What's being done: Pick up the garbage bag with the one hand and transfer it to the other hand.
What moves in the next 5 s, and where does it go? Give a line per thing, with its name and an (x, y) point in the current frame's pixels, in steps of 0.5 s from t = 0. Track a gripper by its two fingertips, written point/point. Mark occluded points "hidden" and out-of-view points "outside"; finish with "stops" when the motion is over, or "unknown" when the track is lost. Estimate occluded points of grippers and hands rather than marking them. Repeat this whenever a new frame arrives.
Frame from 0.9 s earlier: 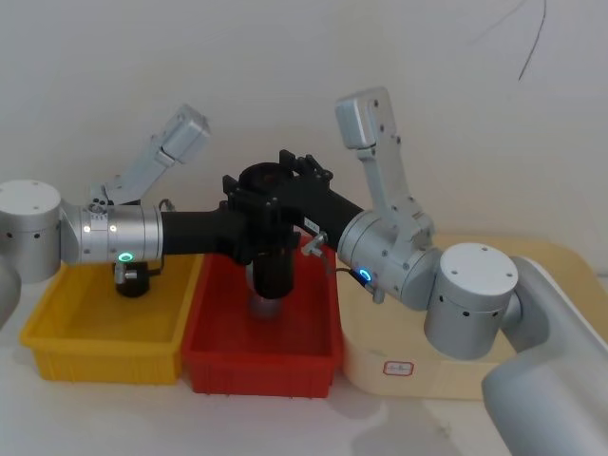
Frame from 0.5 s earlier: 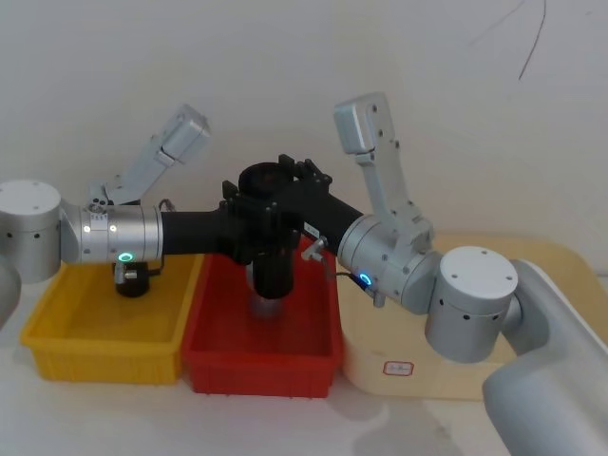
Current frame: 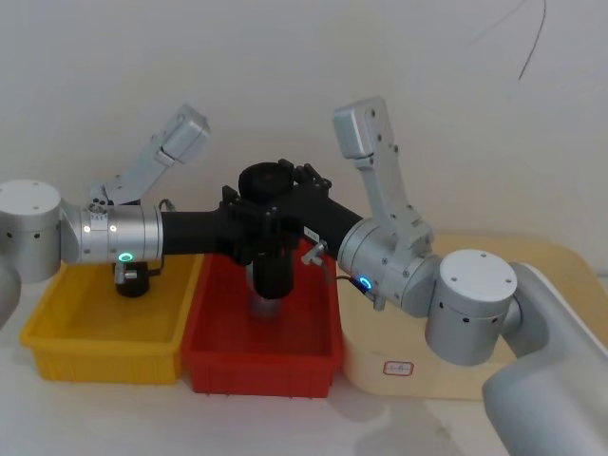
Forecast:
black garbage bag roll: (270, 234) (270, 234) (271, 233) (271, 233) (271, 233) (272, 232) (290, 226) (330, 229) (373, 247) (416, 266) (442, 277)
left gripper: (286, 221)/(299, 239) (286, 221)/(299, 239) (286, 221)/(299, 239) (286, 221)/(299, 239) (285, 219)/(301, 242) (283, 215)/(303, 247) stops
right gripper: (226, 189)/(282, 162) (228, 188)/(280, 163) (234, 183)/(274, 167) (236, 182)/(273, 168) (236, 182)/(273, 168) (238, 181)/(275, 167) (254, 177)/(291, 162) (294, 173)/(335, 157) (341, 169)/(391, 152) (388, 164)/(448, 147) (416, 162)/(482, 144)

